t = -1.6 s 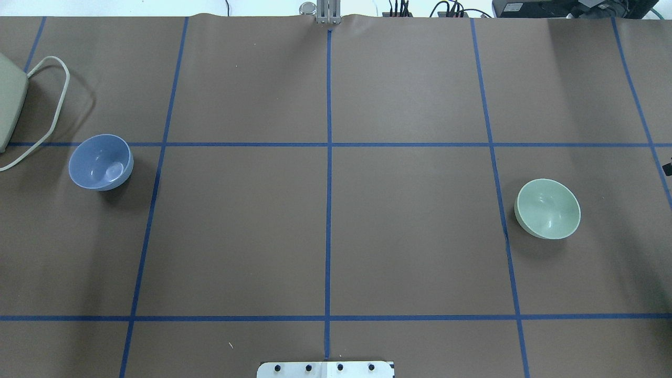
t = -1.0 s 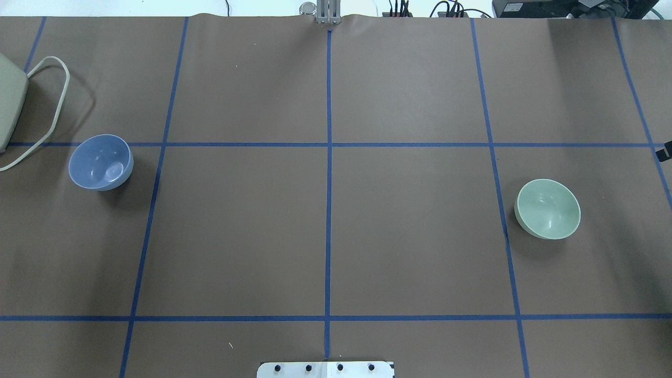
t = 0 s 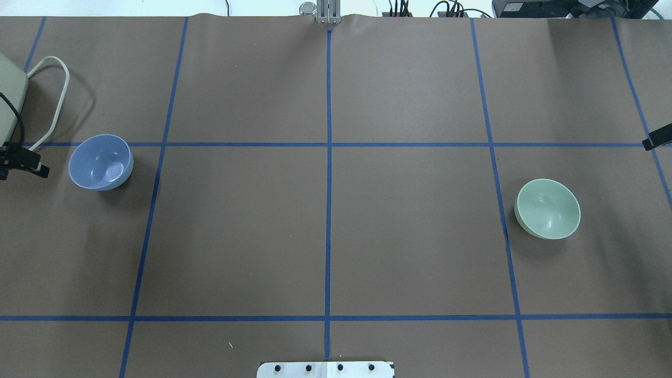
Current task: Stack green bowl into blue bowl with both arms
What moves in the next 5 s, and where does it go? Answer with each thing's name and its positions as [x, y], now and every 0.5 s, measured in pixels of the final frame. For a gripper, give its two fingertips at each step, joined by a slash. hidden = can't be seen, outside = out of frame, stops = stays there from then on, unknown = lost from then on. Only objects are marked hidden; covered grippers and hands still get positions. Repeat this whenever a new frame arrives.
blue bowl: [101, 163] [101, 163] [101, 163] [110, 162] [110, 162] [111, 162] [120, 159] [142, 155] [181, 156] [230, 169] [276, 195]
robot's left gripper: [21, 171]/[59, 169] [41, 159]/[76, 158] [62, 163]/[91, 161] [81, 165]/[95, 164] [81, 167]/[95, 166] [86, 169]/[98, 168] [96, 165]/[98, 165] [105, 157]/[107, 157] [152, 165]/[153, 165] [210, 181]/[212, 180] [245, 209]/[247, 209]
robot's right gripper: [644, 149]/outside [637, 154]/outside [630, 160]/[667, 149] [609, 171]/[641, 161] [607, 179]/[636, 168] [600, 184]/[628, 173] [588, 187]/[610, 178] [581, 193]/[604, 182] [560, 211]/[580, 199] [555, 215]/[574, 203] [559, 214]/[569, 207]

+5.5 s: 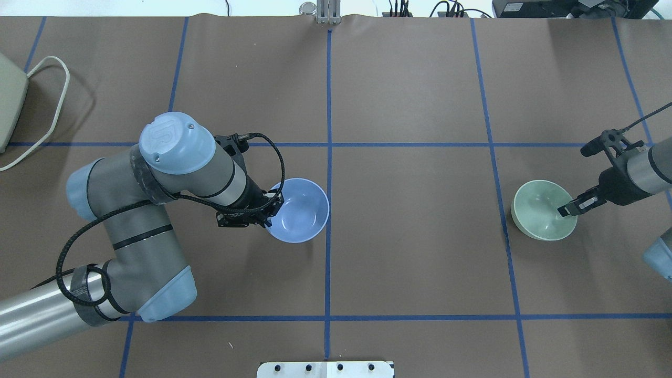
blue bowl: [297, 210] [310, 213] [323, 216] stops
green bowl: [544, 210] [546, 204] [549, 198] [521, 175] [484, 153] [435, 153] [386, 161] [353, 173] [328, 182] [319, 192] [323, 202]
robot's left gripper: [271, 224]/[273, 223] [288, 226]/[290, 225] [295, 229]/[297, 228] [296, 229]/[298, 229] [296, 230]/[298, 229] [292, 231]/[304, 227] [276, 222]/[303, 213] [243, 201]/[272, 194] [220, 193]/[248, 189] [214, 193]/[242, 189] [213, 193]/[242, 189]
robot's right gripper: [562, 212]/[567, 208] [565, 209]/[566, 208] [567, 195]/[568, 195] [546, 166]/[547, 166] [502, 152]/[504, 152] [459, 151]/[461, 151] [413, 162]/[414, 162] [372, 177]/[374, 176] [356, 184]/[358, 184] [351, 192]/[353, 191] [353, 202]/[355, 202]

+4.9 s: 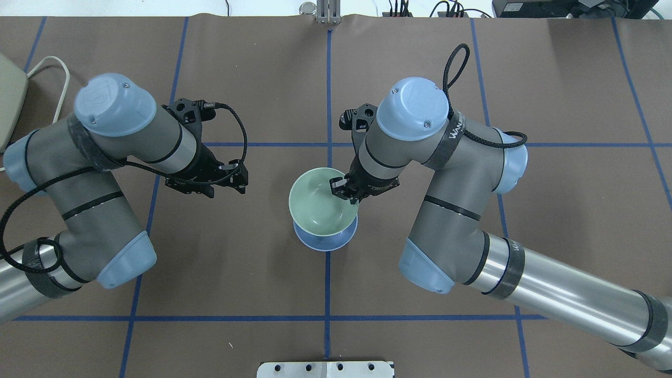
green bowl: [323, 202] [322, 206] [323, 211] stops
robot's left gripper: [213, 193]/[242, 189] [214, 193]/[242, 190] [213, 193]/[242, 190] [213, 193]/[242, 190] [213, 192]/[242, 189] [190, 175]/[220, 172] [129, 155]/[158, 156] [55, 142]/[84, 148] outside/[17, 159] outside outside
robot's right gripper: [354, 200]/[355, 200] [352, 205]/[354, 205] [352, 208]/[354, 208] [341, 210]/[365, 205] [337, 198]/[378, 191] [391, 158]/[432, 156] [457, 139]/[499, 137] [511, 138]/[553, 132] [573, 147]/[615, 140] [652, 145]/outside outside

